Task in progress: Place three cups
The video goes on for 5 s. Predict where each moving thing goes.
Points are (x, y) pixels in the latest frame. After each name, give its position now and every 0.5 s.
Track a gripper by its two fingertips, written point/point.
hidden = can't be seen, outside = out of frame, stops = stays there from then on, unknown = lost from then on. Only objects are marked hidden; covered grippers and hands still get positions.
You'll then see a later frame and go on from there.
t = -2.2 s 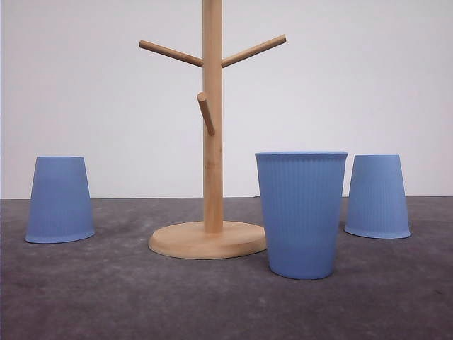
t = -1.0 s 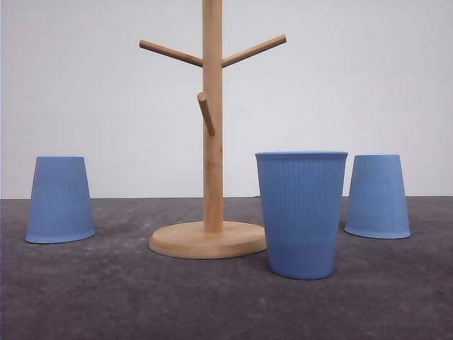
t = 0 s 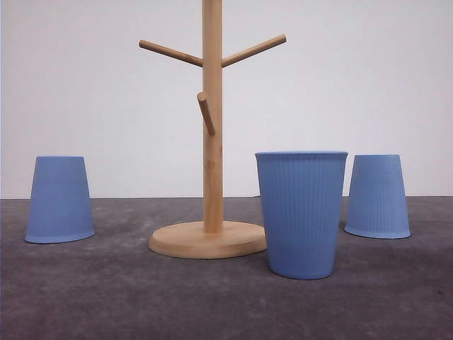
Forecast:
blue ribbed cup: (60, 200) (60, 200) (60, 200) (59, 200) (56, 182) (64, 94) (90, 28) (138, 57) (150, 72) stops
left gripper: outside (62, 100)/(0, 122) (91, 155)/(25, 170) (93, 178)/(35, 188) (84, 162)/(32, 170) (86, 72)/(41, 94) (104, 4)/(73, 43) (141, 23)/(119, 74) (153, 31)/(129, 87) (128, 37)/(97, 91) (93, 44)/(55, 92)

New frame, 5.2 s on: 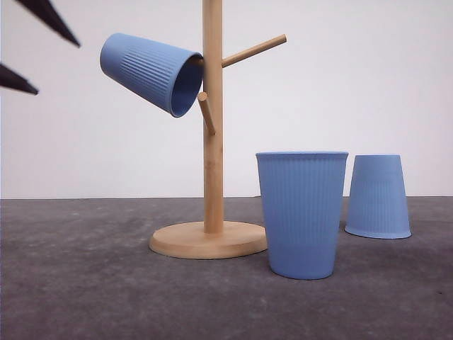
blue ribbed cup: (377, 197) (377, 197) (377, 197) (377, 197) (373, 154) (358, 62) (328, 17) (287, 45) (270, 55) (272, 67) (273, 67)
left gripper: (79, 46)/(38, 93) (54, 76)/(12, 124) (54, 69)/(13, 117) stops
right gripper: outside outside (375, 101)/(427, 116) (357, 156)/(409, 162) (346, 139)/(397, 147) (340, 49)/(384, 62) (319, 5)/(353, 24) (276, 17)/(309, 56) (258, 21)/(292, 68) (256, 23)/(303, 72) (270, 16)/(315, 66)

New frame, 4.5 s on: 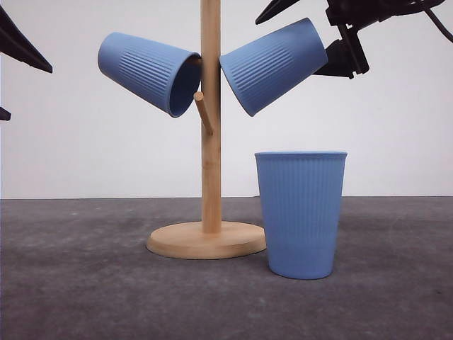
blue ribbed cup: (302, 213) (302, 213) (302, 213) (286, 176) (270, 138) (211, 81) (111, 13) (109, 13) (121, 19) (126, 32) (136, 67)
left gripper: (52, 71)/(11, 118) (52, 71)/(11, 118) (52, 72)/(10, 118) (50, 68)/(7, 136) (48, 64)/(5, 155) (61, 37)/(26, 147) (119, 0)/(102, 109) (152, 0)/(156, 78) (156, 0)/(161, 78) (166, 0)/(155, 100) (202, 34)/(168, 133)
right gripper: (256, 23)/(303, 72) (270, 16)/(315, 66) (352, 0)/(387, 57) (321, 38)/(350, 93) (291, 76)/(314, 130) (231, 72)/(246, 120) (144, 11)/(150, 51) (135, 11)/(140, 51) (156, 20)/(170, 78) (256, 41)/(280, 88) (323, 84)/(347, 111)

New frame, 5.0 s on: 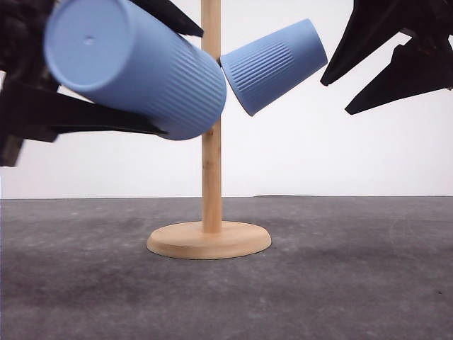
blue ribbed cup: (136, 67) (170, 106) (194, 117) (193, 124) (197, 128) (208, 130) (205, 131) (205, 131) (204, 132) stops
left gripper: (202, 34)/(168, 133) (213, 79)/(200, 149) (231, 88)/(220, 153) (232, 84)/(220, 155) (232, 79)/(218, 155) (231, 70)/(211, 150) (219, 55)/(188, 144) (105, 76)/(74, 117) (42, 66)/(31, 72) outside outside
right gripper: (323, 84)/(347, 111) (323, 84)/(347, 111) (327, 89)/(351, 114) (328, 90)/(353, 116) (330, 91)/(354, 117) (330, 92)/(354, 117) (331, 92)/(355, 118) (342, 107)/(369, 127) (352, 112)/(362, 118) stops

